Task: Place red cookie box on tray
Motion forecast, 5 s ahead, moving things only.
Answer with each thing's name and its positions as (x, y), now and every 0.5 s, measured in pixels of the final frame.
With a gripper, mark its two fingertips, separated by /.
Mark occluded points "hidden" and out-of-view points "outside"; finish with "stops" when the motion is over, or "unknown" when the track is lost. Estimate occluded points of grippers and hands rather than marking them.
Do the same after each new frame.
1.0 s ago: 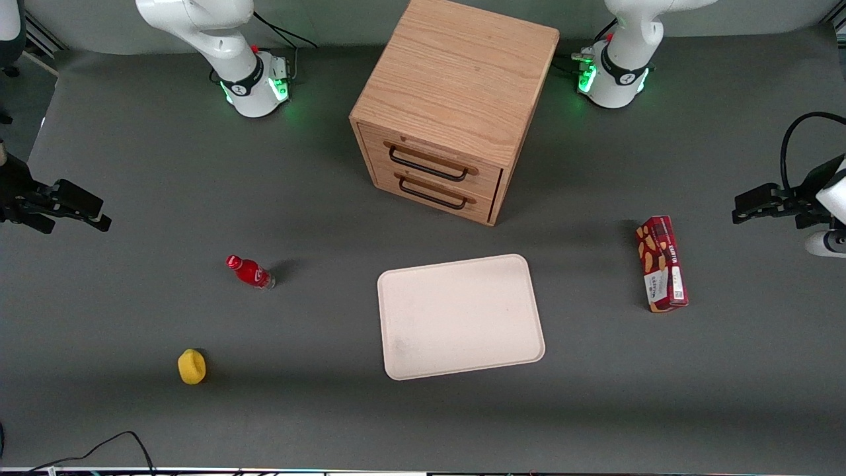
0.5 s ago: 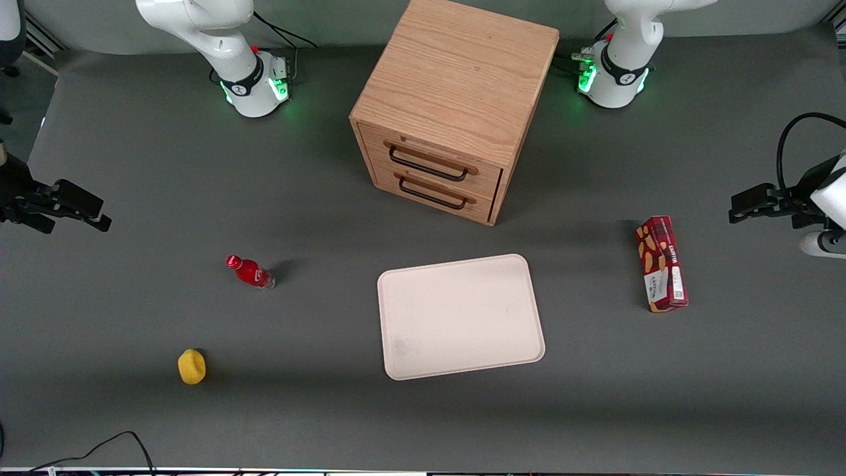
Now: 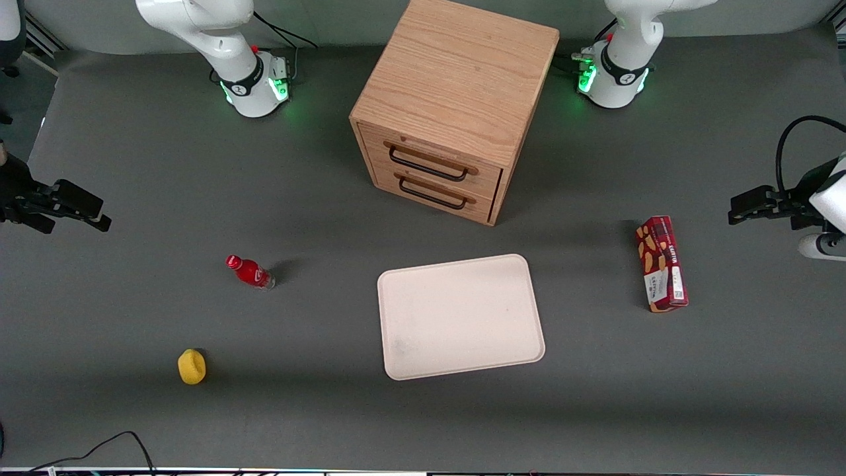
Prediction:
red cookie box: (661, 263) (661, 263) (661, 263) (661, 263) (661, 263) (661, 263) (661, 263) (660, 264) (661, 266) (621, 283) (559, 291)
gripper: (732, 219)/(790, 224) (731, 219)/(789, 224) (730, 221)/(787, 226) (718, 241)/(768, 243) (694, 260)/(739, 262) (669, 275)/(709, 276) (654, 274)/(688, 274) (665, 271)/(675, 271) (671, 274)/(674, 274) (632, 293)/(635, 293) (544, 300)/(546, 300)

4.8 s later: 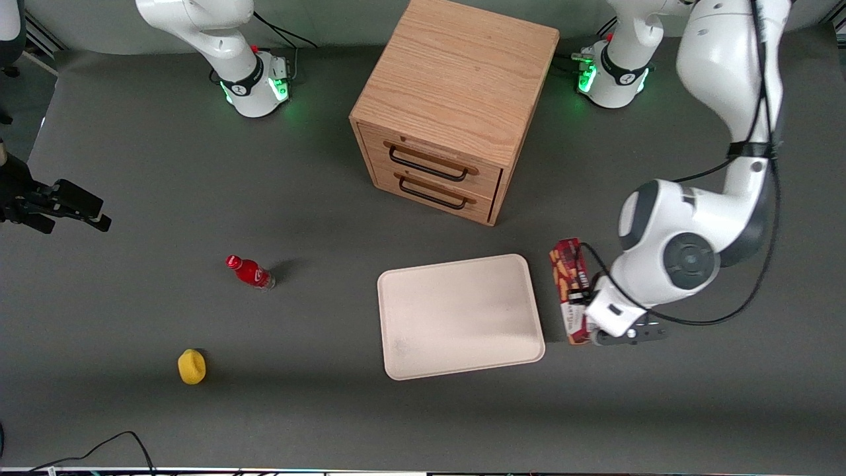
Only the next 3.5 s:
red cookie box: (574, 291) (545, 292) (522, 293) stops
gripper: (582, 300)/(585, 300) (527, 298)/(529, 297) (524, 304)/(527, 304) (518, 306)/(533, 303) (517, 308)/(556, 300) (580, 296)/(625, 288) (658, 276)/(709, 274) (721, 246)/(776, 245)

